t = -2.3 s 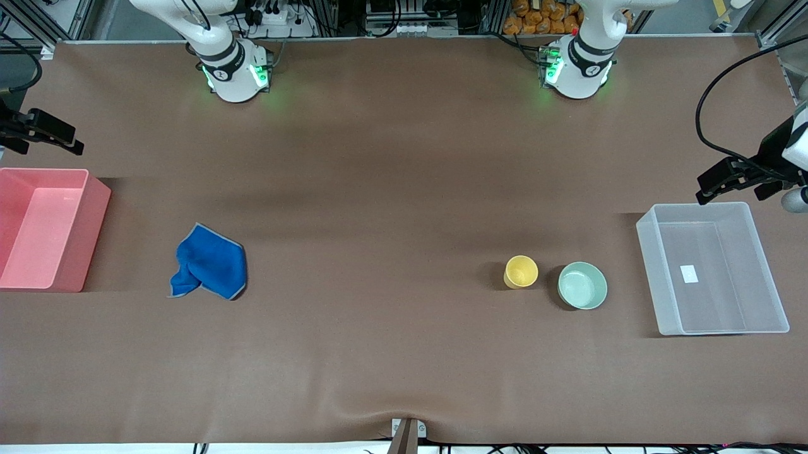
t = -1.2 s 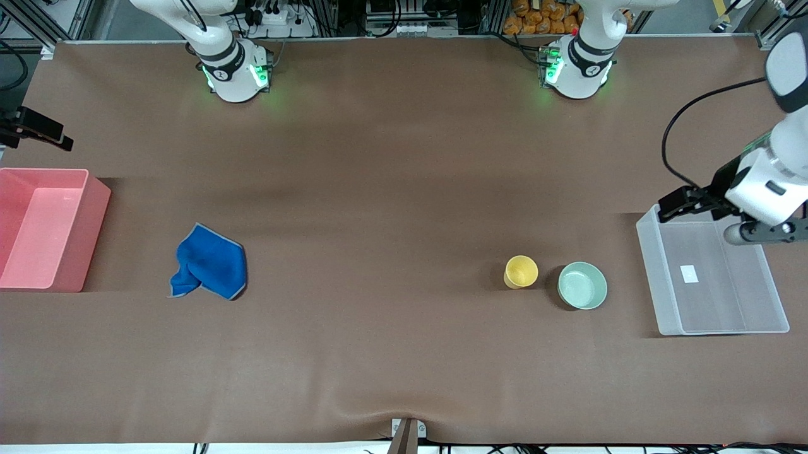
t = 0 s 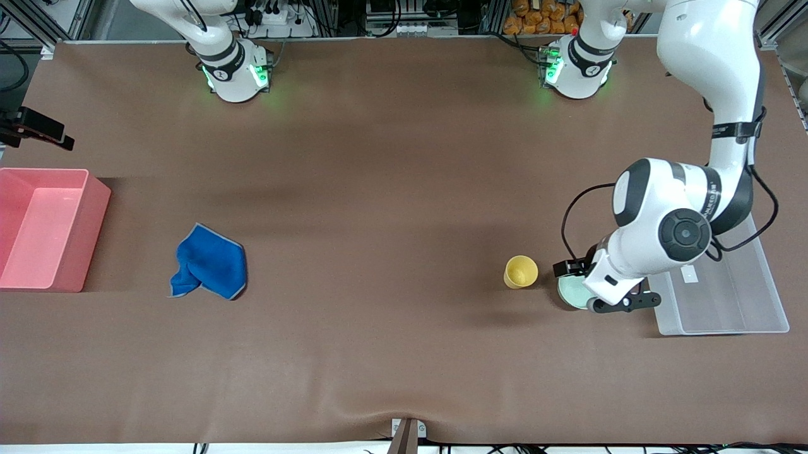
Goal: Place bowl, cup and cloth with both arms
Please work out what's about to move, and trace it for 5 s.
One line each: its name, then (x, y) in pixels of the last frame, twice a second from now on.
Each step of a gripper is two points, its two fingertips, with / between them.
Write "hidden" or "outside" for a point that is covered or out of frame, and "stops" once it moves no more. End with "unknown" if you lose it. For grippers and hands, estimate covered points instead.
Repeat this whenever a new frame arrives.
yellow cup: (520, 272) (520, 272) (520, 272) (537, 274) (572, 277) (630, 279) (706, 279) (724, 290) (707, 302) (702, 303) (699, 304)
robot's left gripper: (561, 272)/(599, 267) (524, 274)/(560, 270) (525, 277)/(552, 274) (525, 274)/(531, 273) (560, 281)/(561, 281) (646, 277)/(648, 277) (737, 273)/(738, 273) (734, 293)/(735, 293) (721, 303)/(722, 303) (708, 306)/(713, 305) (704, 306)/(738, 306)
robot's right gripper: (22, 143)/(71, 145) (52, 160)/(98, 161) (91, 209)/(131, 212) (101, 233)/(139, 233) (111, 243)/(147, 238) (115, 251)/(151, 241) (138, 260)/(170, 247) (146, 266)/(178, 249) (161, 266)/(191, 249) (168, 266)/(198, 250) (178, 267)/(206, 249)

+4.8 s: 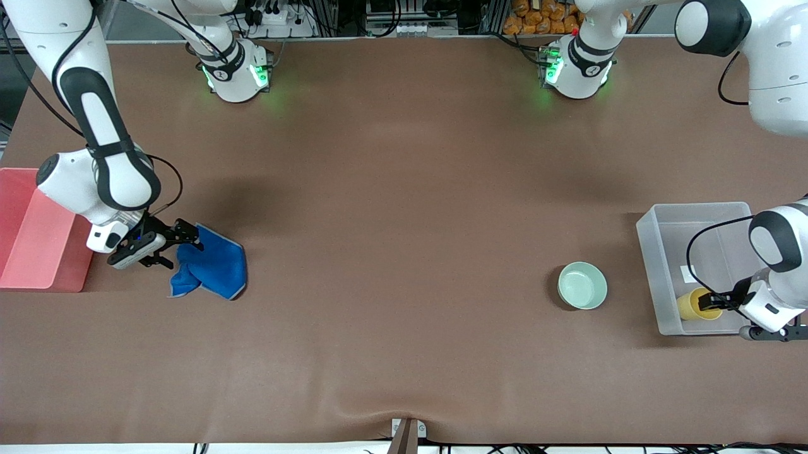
mint green bowl: (582, 285) (582, 285) (582, 285) (582, 285) (582, 285) (583, 289) (588, 298) (638, 279) (712, 245) stops
blue cloth: (210, 264) (211, 265) (212, 266) (207, 276) (187, 274) (156, 263) (85, 229) (31, 206) (4, 199) (18, 196) (25, 191)
robot's left gripper: (702, 307)/(727, 307) (712, 288)/(753, 289) (657, 284)/(697, 283) (616, 294)/(650, 293) (597, 291)/(626, 289) (594, 289)/(611, 288) (606, 298)/(607, 298) (664, 288)/(665, 287) (737, 247)/(738, 247) (726, 244)/(727, 244) (730, 243)/(731, 244)
robot's right gripper: (174, 266)/(203, 249) (185, 267)/(207, 252) (196, 264)/(198, 263) (189, 270)/(190, 270) (172, 267)/(173, 267) (142, 257)/(142, 257) (72, 223)/(73, 223) outside outside outside (1, 183)/(2, 183)

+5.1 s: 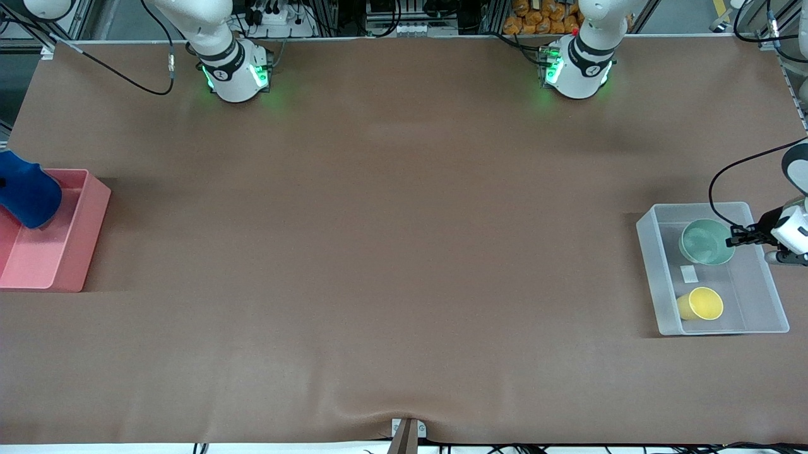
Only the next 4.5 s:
robot's left gripper: (729, 244)/(730, 244) (714, 248)/(730, 250) (723, 251)/(759, 256) (720, 257)/(760, 262) (684, 254)/(728, 253) (684, 238)/(729, 233) (700, 211)/(749, 207) (709, 197)/(759, 193) (718, 195)/(770, 190) (716, 194)/(769, 191)
robot's right gripper: (0, 183)/(1, 183) (7, 193)/(8, 193) outside/(15, 199) outside outside outside (16, 156)/(64, 162) (21, 151)/(69, 155) stops

